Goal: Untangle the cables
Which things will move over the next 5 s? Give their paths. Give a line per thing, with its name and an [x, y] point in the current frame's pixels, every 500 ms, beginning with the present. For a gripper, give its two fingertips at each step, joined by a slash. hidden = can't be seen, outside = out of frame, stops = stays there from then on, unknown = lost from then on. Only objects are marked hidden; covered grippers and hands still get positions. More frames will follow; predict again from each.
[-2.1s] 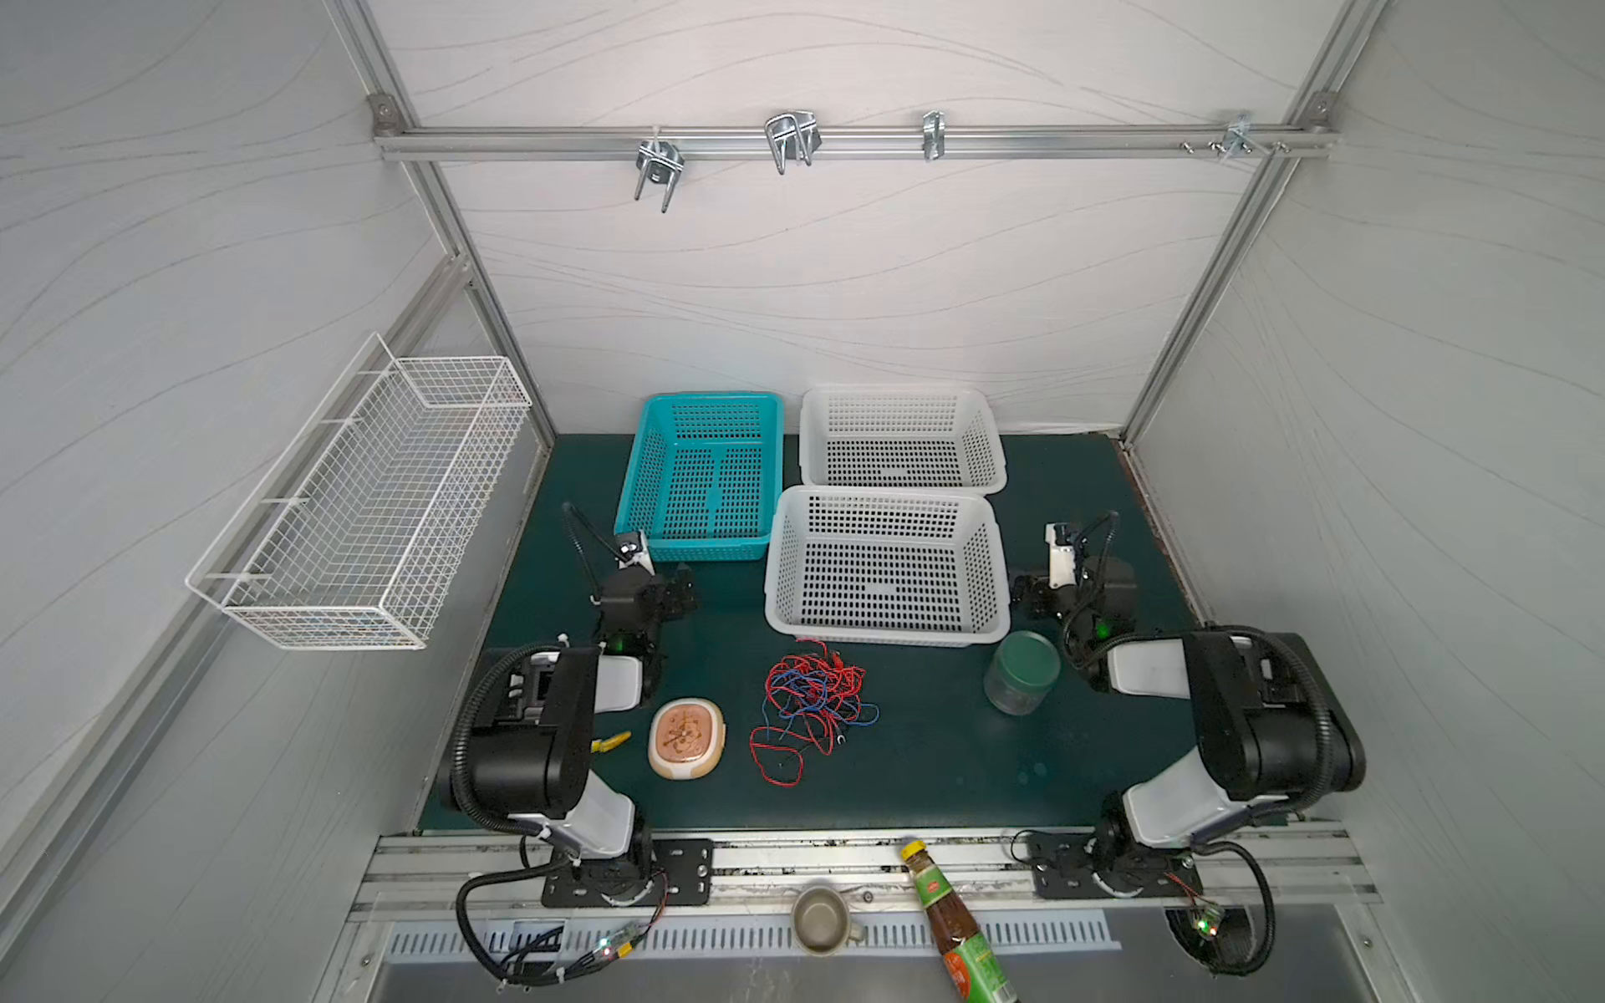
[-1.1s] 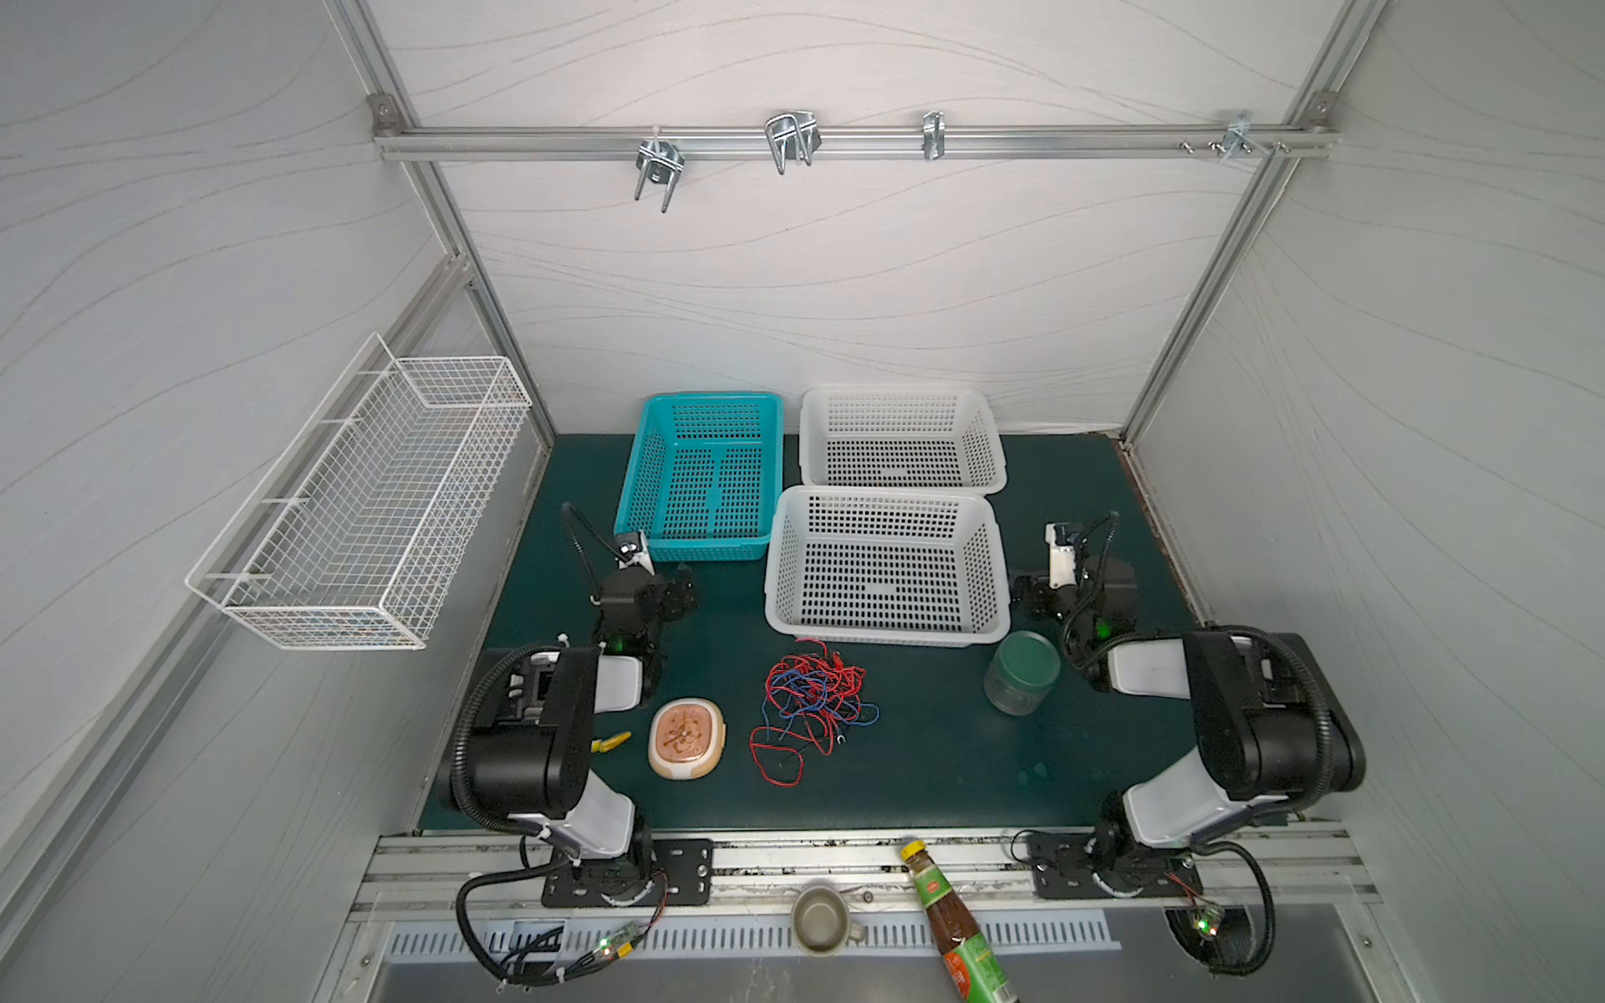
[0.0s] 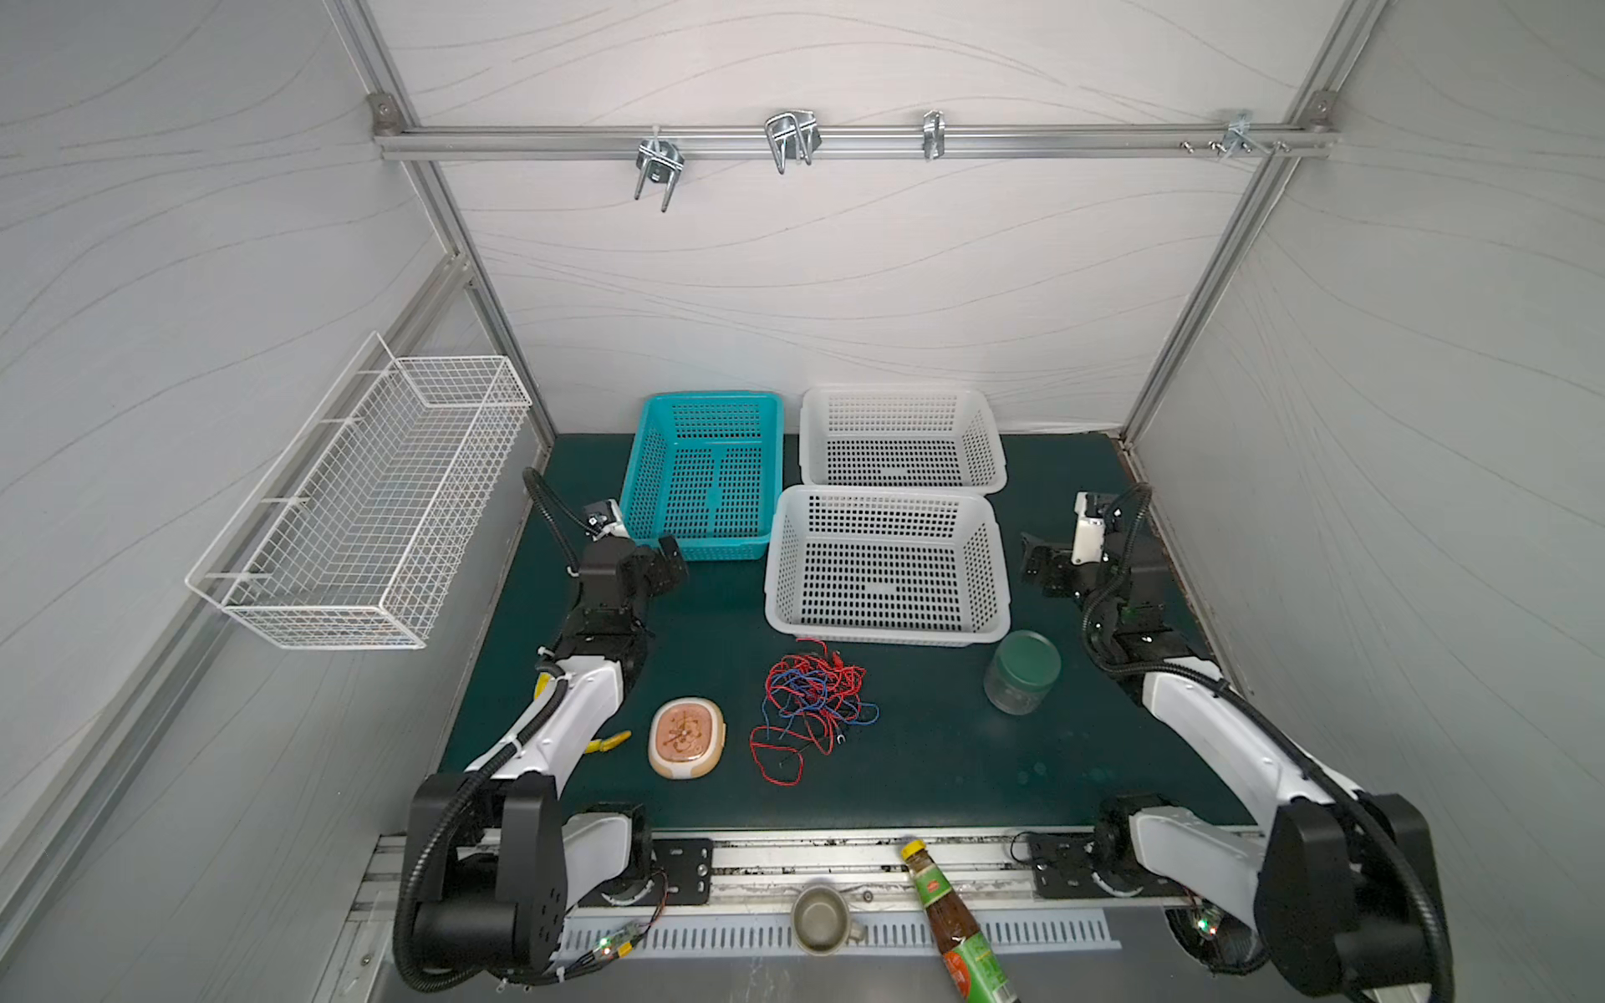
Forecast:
red cable: [805, 702] [805, 702] [805, 702] [805, 702] [804, 701] [802, 700] [805, 689] [812, 677] [843, 659] [850, 642] [854, 635]
blue cable: [805, 695] [805, 695] [805, 695] [805, 695] [804, 692] [802, 687] [804, 675] [807, 662] [823, 639] [833, 619] [834, 615]
blue cable: [830, 707] [830, 707] [830, 707] [830, 707] [829, 706] [825, 702] [822, 693] [822, 682] [840, 662] [855, 644] [856, 640]
black cable: [810, 705] [810, 705] [810, 705] [810, 705] [810, 703] [810, 700] [811, 690] [816, 680] [840, 662] [850, 644] [852, 640]
left gripper: [672, 539]/[682, 572] [741, 587]/[748, 624] [748, 621]/[753, 658] [753, 631]/[758, 667] [762, 630]/[766, 666] [772, 637]/[775, 670] [779, 641]/[780, 661] [786, 644]/[786, 654] [795, 642]/[795, 652] [793, 634]/[790, 649] [808, 639]/[804, 657]
right gripper: [1031, 539]/[1023, 574] [940, 580]/[957, 624] [872, 653]/[899, 688] [847, 674]/[877, 709] [847, 672]/[871, 703] [850, 672]/[868, 700] [853, 659]/[865, 677] [859, 644]/[866, 654] [888, 624]/[890, 634] [895, 609]/[898, 619] [894, 603]/[897, 613]

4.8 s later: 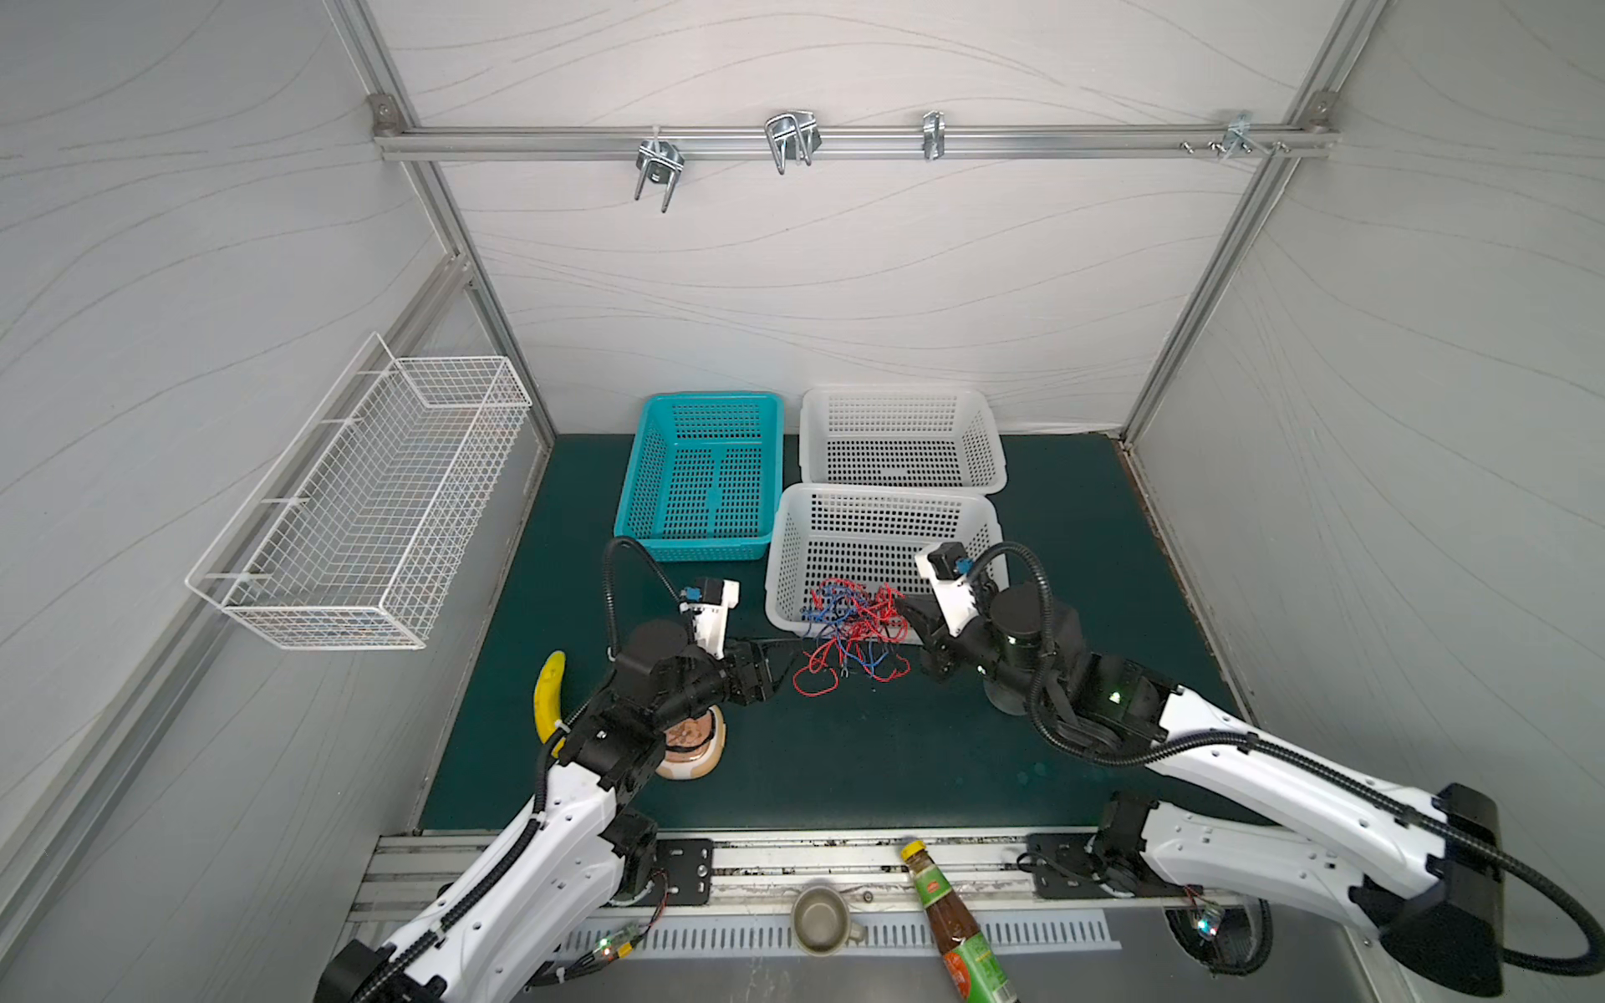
red cable: [855, 634] [853, 637] [833, 647] [818, 642] [816, 642] [812, 643] [811, 647] [807, 656] [805, 666] [833, 680] [833, 680]
blue cable: [835, 614] [833, 617] [812, 624] [797, 624] [794, 624] [793, 624] [793, 626] [788, 633] [780, 637] [745, 598] [748, 576]
blue cable: [858, 639] [853, 642] [833, 652] [817, 652] [814, 652] [812, 652] [811, 654] [807, 664] [805, 673] [838, 682] [839, 683]
black cable: [853, 639] [850, 642] [833, 649] [818, 647] [817, 647] [815, 647] [815, 650] [814, 661] [815, 673] [845, 687] [844, 688]
left gripper: [802, 639]/[800, 657] [818, 639]/[812, 657] [812, 634]/[807, 662] [807, 635]/[802, 665] [791, 639]/[788, 669] [776, 632]/[771, 659] [785, 618]/[780, 636] [774, 621]/[771, 634] [762, 622]/[759, 630] [720, 596]/[718, 601] [729, 574]/[726, 581]
right gripper: [898, 602]/[900, 612] [888, 607]/[890, 617] [865, 612]/[868, 622] [850, 617]/[853, 624] [850, 614]/[853, 622] [850, 614]/[853, 622] [852, 619]/[854, 627] [857, 637]/[861, 646] [865, 657]/[870, 667] [900, 685]/[905, 697] [896, 686]/[905, 702]

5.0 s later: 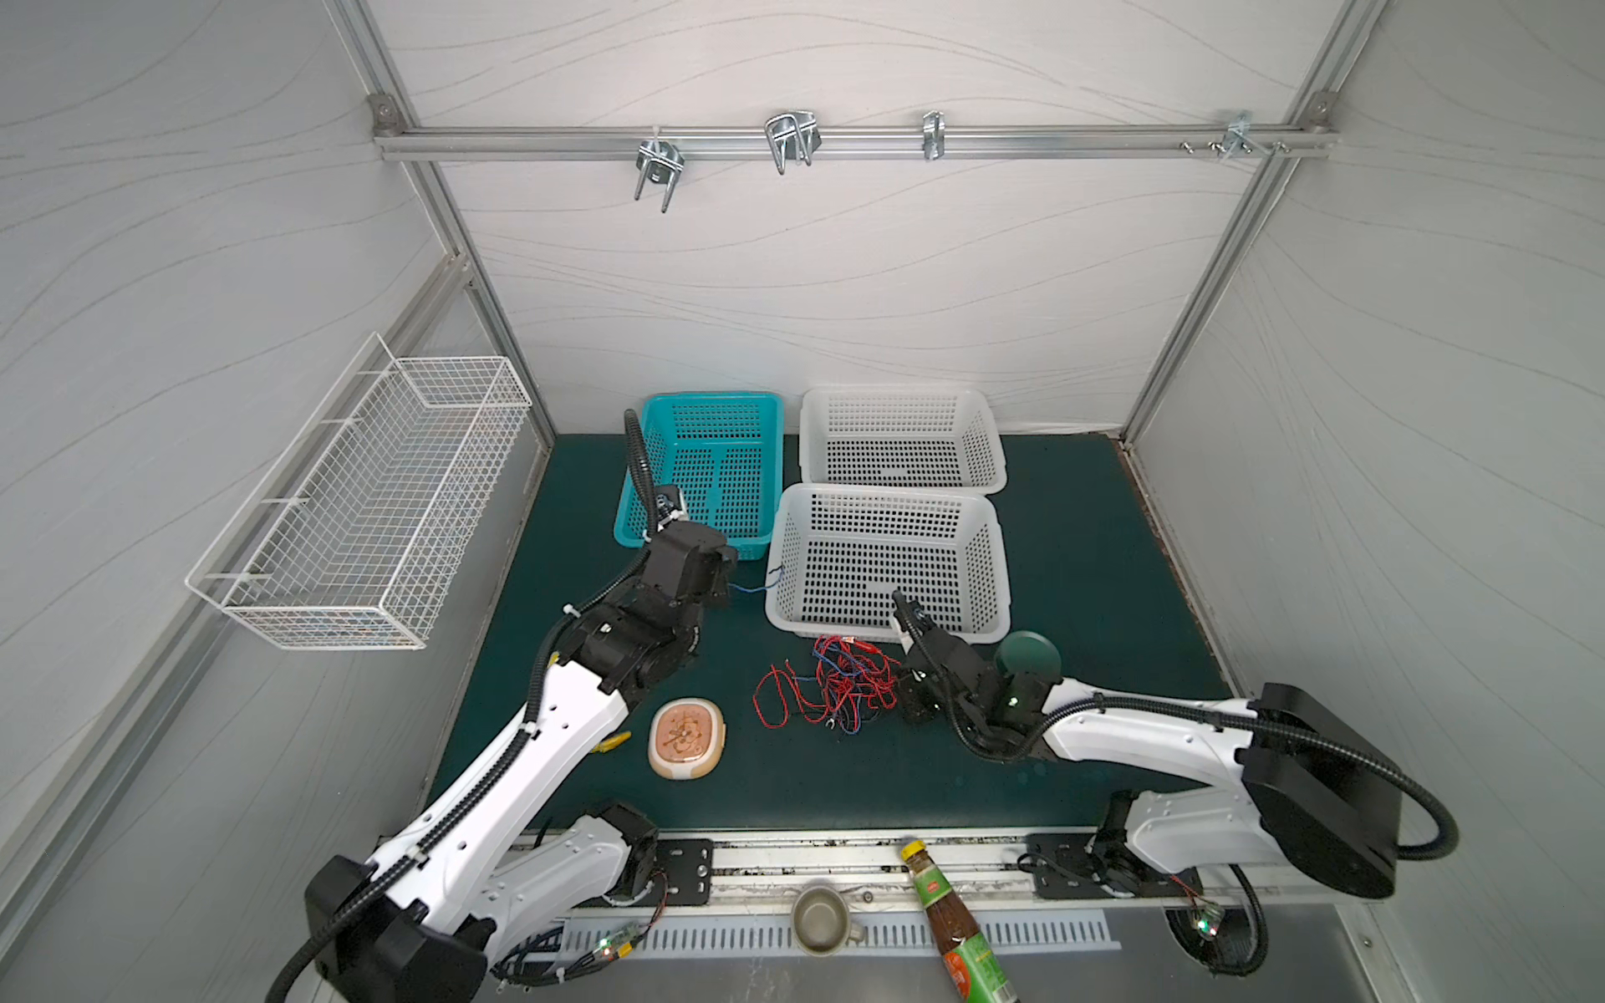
red cable: [835, 680] [808, 687] [796, 687] [793, 687] [793, 685] [794, 685] [795, 685] [796, 685] [799, 686] [796, 678] [789, 663]
blue cable: [750, 582] [723, 512] [715, 490] stops
blue cable: [840, 682] [820, 692] [797, 694] [790, 695] [792, 693] [793, 692] [793, 692] [791, 691] [785, 688] [768, 677] [744, 660]
black cable: [845, 687] [825, 695] [811, 697] [807, 697] [807, 697] [807, 697] [807, 697] [809, 697] [815, 700] [828, 681] [844, 646]
left gripper: [730, 579]/[727, 587] [722, 513]/[716, 517] [720, 493]/[712, 495] [740, 491]/[712, 501] [765, 551]/[744, 575] [772, 607]/[750, 633] [777, 653]/[751, 673] [784, 671]/[761, 689] [780, 677]/[768, 688] [757, 667]/[750, 674] [722, 646]/[716, 651]
right gripper: [898, 685]/[905, 700] [877, 698]/[893, 724] [859, 690]/[879, 720] [848, 685]/[870, 715] [848, 685]/[868, 713] [848, 688]/[866, 714] [848, 690]/[865, 715] [849, 693]/[865, 716] [856, 704]/[867, 719] [874, 707]/[881, 717] [898, 703]/[903, 713]

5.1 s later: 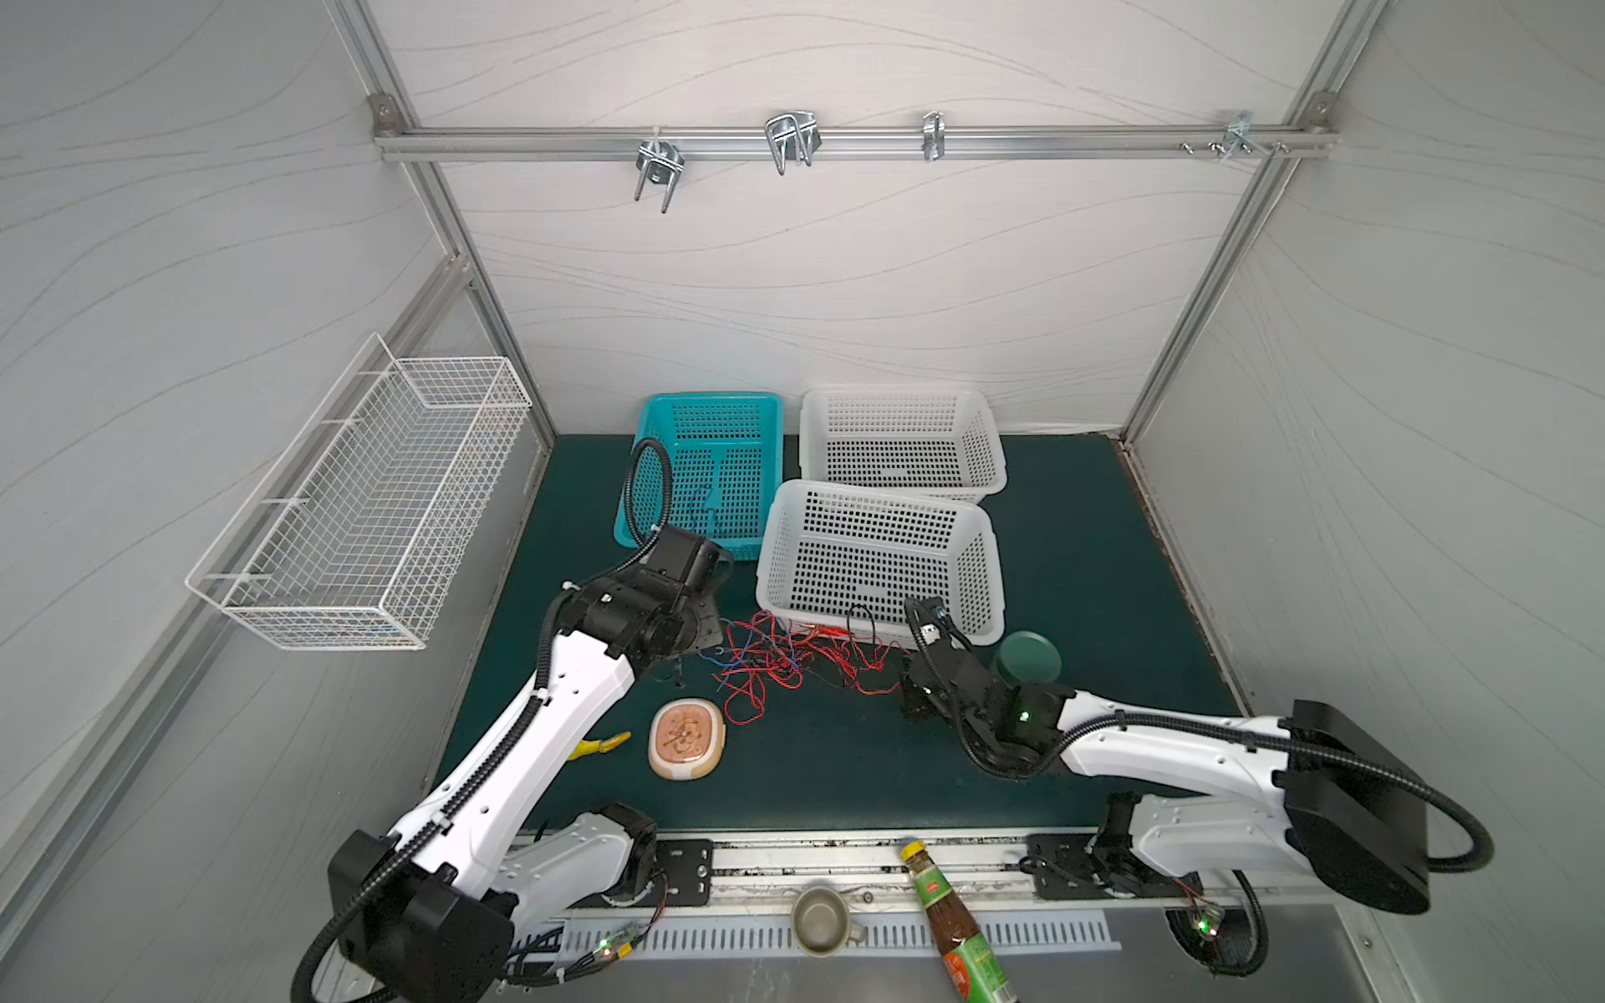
red cable: [787, 659] [795, 667] [780, 677] [784, 679] [785, 679] [785, 677] [781, 681] [778, 688] [762, 700] [757, 697] [757, 687]
black cable: [848, 639] [840, 649] [808, 684] [802, 686] [798, 686] [795, 685] [790, 686] [786, 689] [767, 697] [760, 690] [760, 677]
right gripper: [903, 702]/[908, 712] [898, 710]/[905, 720] [855, 710]/[870, 730] [849, 680]/[867, 707] [836, 664]/[858, 698] [818, 657]/[848, 695] [779, 646]/[809, 677] [767, 655]/[795, 683] [807, 679]/[818, 692] [852, 690]/[863, 705] [855, 692]/[865, 707]

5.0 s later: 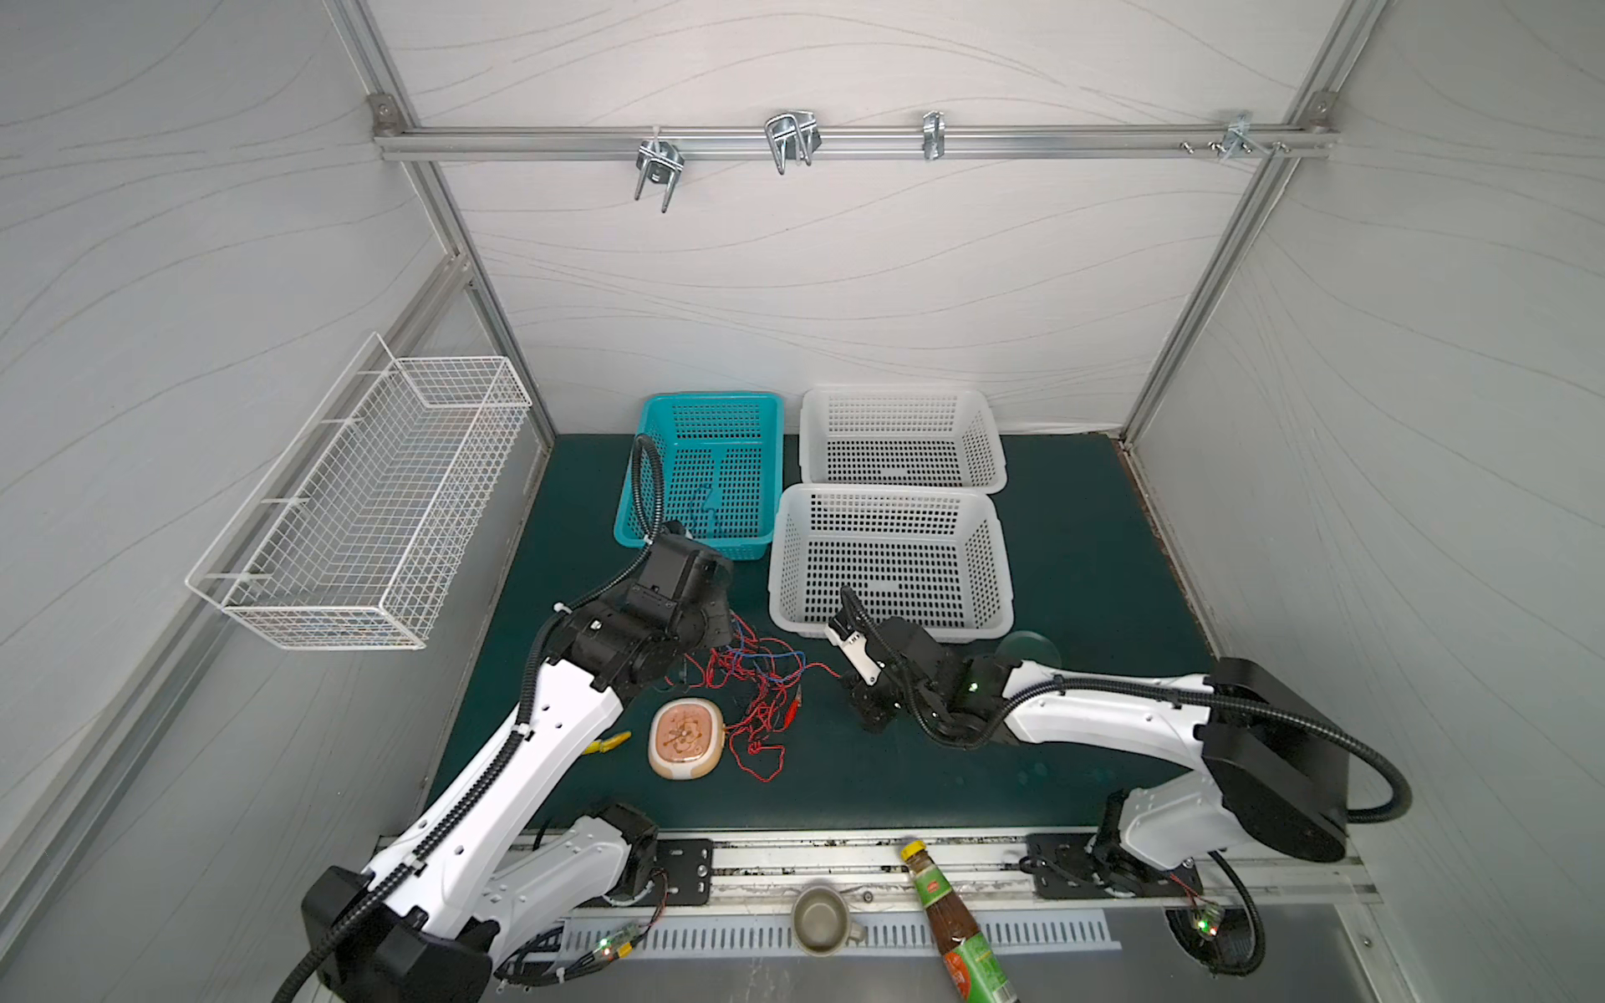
red cable: [757, 687] [771, 663] [757, 637] [751, 647] [754, 657] [757, 675] [755, 679] [757, 671] [765, 677] stops
blue cable: [742, 657] [739, 623] [723, 605] [735, 609] [739, 609] [735, 614] [733, 617] [737, 604] [745, 597] stops
black cable: [760, 677] [768, 641] [772, 627] [770, 629] [768, 642] stops
left gripper: [722, 637]/[717, 642] [716, 611]/[710, 616] [693, 598]/[688, 603] [707, 608]/[701, 613] [715, 611]/[710, 616] [719, 612]/[714, 617] [722, 612]/[715, 619] [718, 607]/[702, 628] [735, 619]/[717, 652] [734, 605]/[727, 640] [742, 614]/[735, 643]
right gripper: [855, 692]/[865, 707] [892, 688]/[902, 703] [916, 702]/[923, 715] [875, 671]/[887, 687] [810, 651]/[833, 675] [752, 634]/[777, 663] [738, 621]/[757, 647] [744, 613]/[751, 625] [745, 604]/[750, 614] stops

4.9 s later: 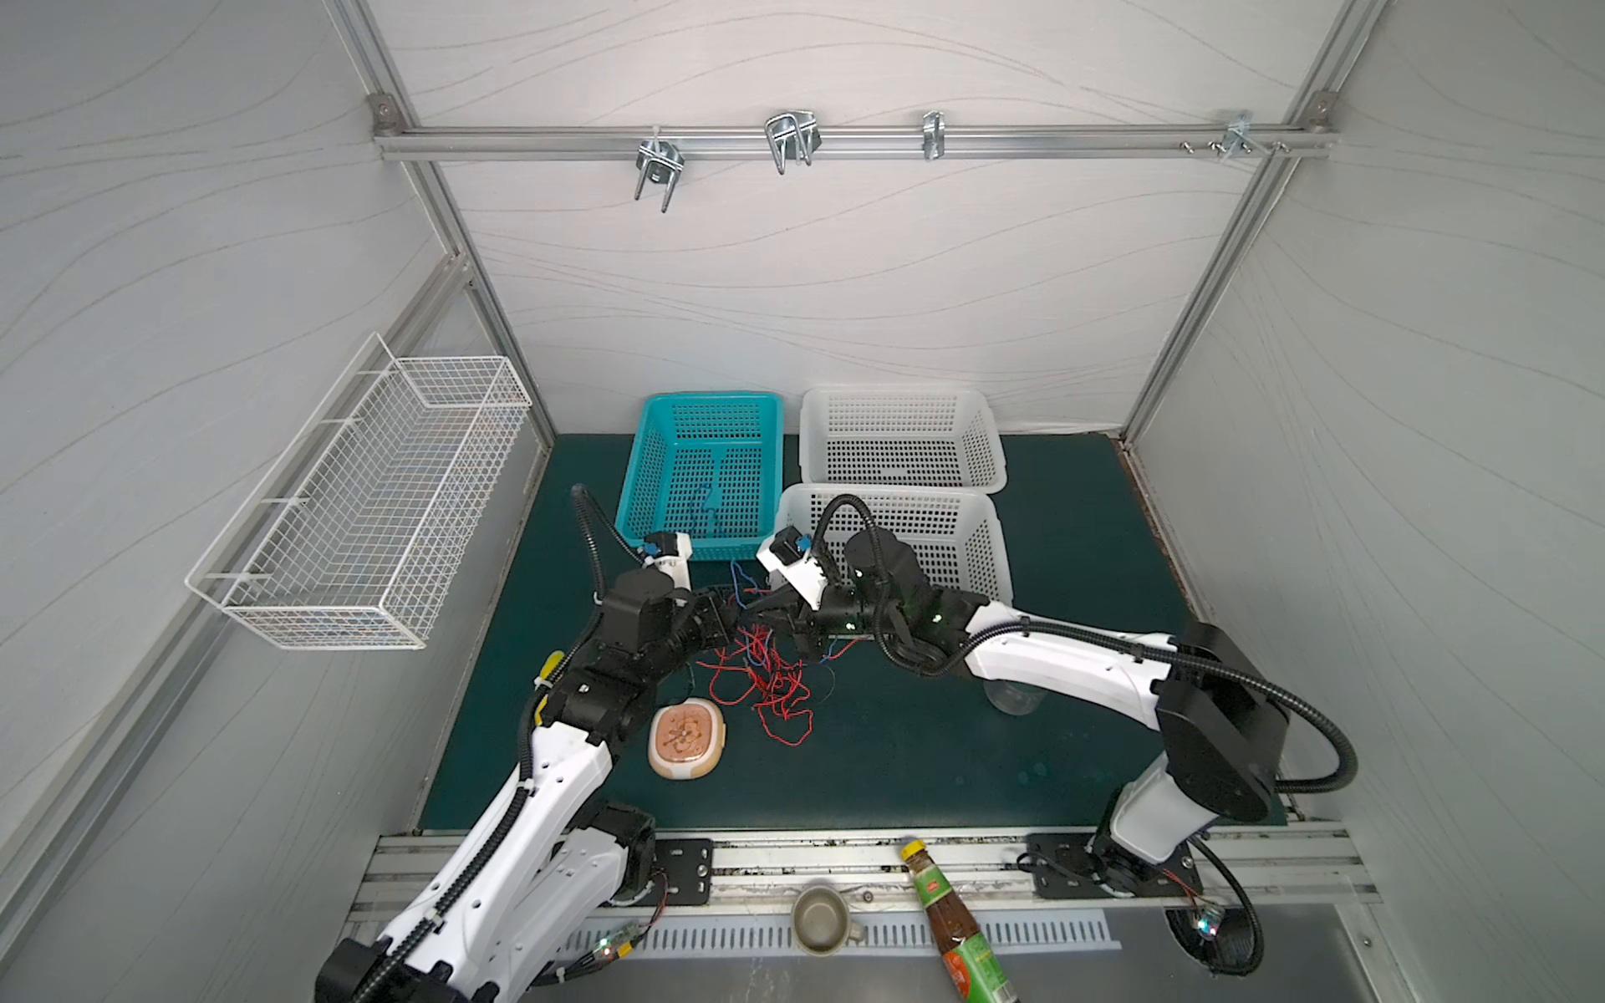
red cable: [765, 677] [772, 692] [779, 689] [800, 695] stops
blue cable: [747, 594] [747, 592] [760, 597] [772, 591] [770, 577] [758, 569] [745, 544] [732, 507] [716, 484] [712, 496] [712, 496]
left gripper: [742, 609]/[735, 642] [740, 634]/[735, 647] [733, 633]/[728, 645] [728, 627]/[723, 643] [744, 585]/[735, 621] [736, 570]/[732, 614] [724, 568]/[726, 615] [714, 571]/[719, 621] [715, 580]/[721, 630] [718, 585]/[725, 635] [727, 594]/[735, 637]
right gripper: [747, 602]/[752, 612] [747, 602]/[752, 612] [773, 599]/[779, 609] [797, 591]/[802, 601] [785, 579]/[790, 587] [764, 550]/[769, 557] [743, 511]/[748, 518] [724, 468]/[729, 475] [707, 455]/[715, 466] [708, 475]/[729, 503] [727, 489]/[755, 519]

